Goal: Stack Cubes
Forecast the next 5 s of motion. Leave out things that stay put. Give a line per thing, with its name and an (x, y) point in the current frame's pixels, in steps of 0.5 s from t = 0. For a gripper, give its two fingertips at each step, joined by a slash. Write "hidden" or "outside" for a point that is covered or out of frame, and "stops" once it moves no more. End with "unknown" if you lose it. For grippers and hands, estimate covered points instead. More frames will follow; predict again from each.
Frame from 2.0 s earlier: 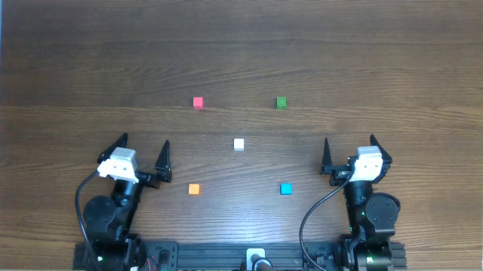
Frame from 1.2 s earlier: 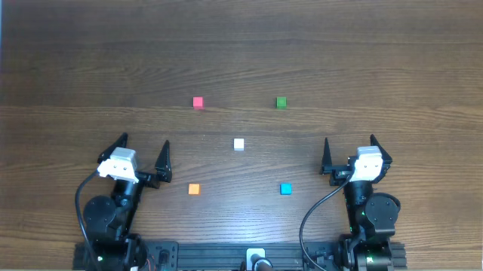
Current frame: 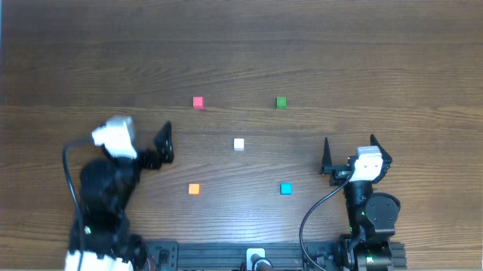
robot's left gripper: (130, 117)/(168, 119) (170, 71)/(207, 71) (180, 100)/(210, 99) (185, 102)/(209, 100) (191, 101)/(210, 100) (193, 102)/(208, 102) (193, 102)/(206, 102) (196, 103)/(204, 102) (198, 110)/(206, 109) (240, 133)/(248, 132) (238, 140)/(246, 140)

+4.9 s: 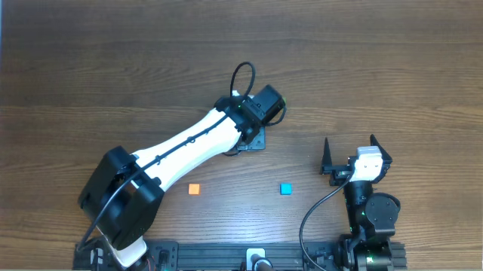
robot's left gripper: (239, 140)/(247, 140) (237, 138)/(245, 138) (236, 141)/(244, 141) (236, 141)/(244, 141) (235, 141)/(243, 140) (235, 141)/(243, 140) (223, 142)/(255, 139) (216, 136)/(252, 132) (196, 159)/(235, 155) (180, 181)/(213, 175) (177, 186)/(209, 181)

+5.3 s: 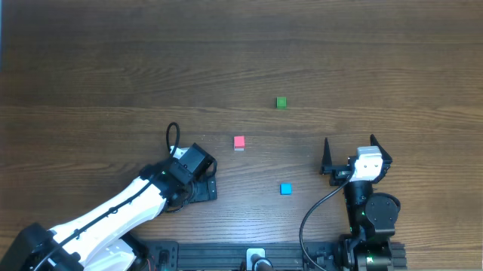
robot's left gripper: (179, 189)/(210, 185) (182, 188)/(213, 185) (179, 189)/(210, 187) (181, 187)/(207, 186) (185, 187)/(202, 186) (189, 187)/(200, 187) (191, 187)/(199, 186) (224, 138)/(232, 138) (235, 135)/(243, 135) stops

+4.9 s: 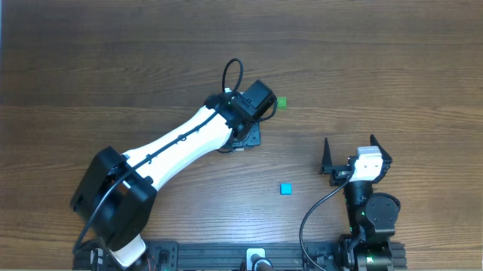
robot's left gripper: (237, 137)/(245, 137) (236, 138)/(244, 137) (236, 138)/(244, 137) (235, 138)/(245, 137) (224, 139)/(256, 136) (209, 111)/(245, 104) (103, 58)/(148, 45) (88, 119)/(130, 114) (104, 124)/(145, 125) (110, 129)/(151, 132) (117, 135)/(156, 137)

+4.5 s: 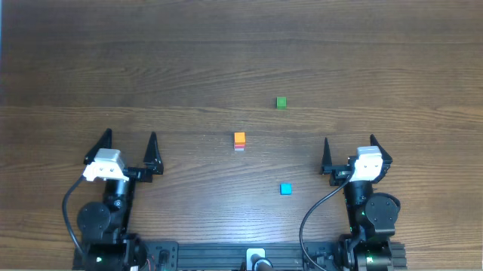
robot's left gripper: (110, 129)/(151, 132) (117, 135)/(156, 137) stops
robot's right gripper: (327, 140)/(369, 137) (327, 140)/(369, 137) (327, 140)/(369, 137) (325, 137)/(367, 133) (329, 135)/(377, 123) (322, 87)/(369, 78) (261, 97)/(297, 92) (262, 95)/(298, 94) (268, 99)/(300, 100) (267, 98)/(295, 98) (267, 104)/(291, 103)

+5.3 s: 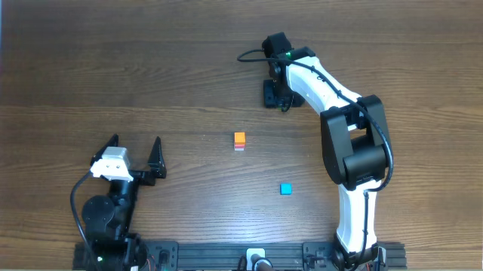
robot's right gripper: (272, 103)/(286, 103) (276, 103)/(283, 103) (280, 108)/(285, 108) (264, 109)/(271, 108) (238, 126)/(245, 125) (234, 133)/(240, 133) (236, 136)/(242, 135) (235, 134)/(241, 133) (234, 134)/(240, 134) (227, 136)/(249, 133) (224, 140)/(260, 136)

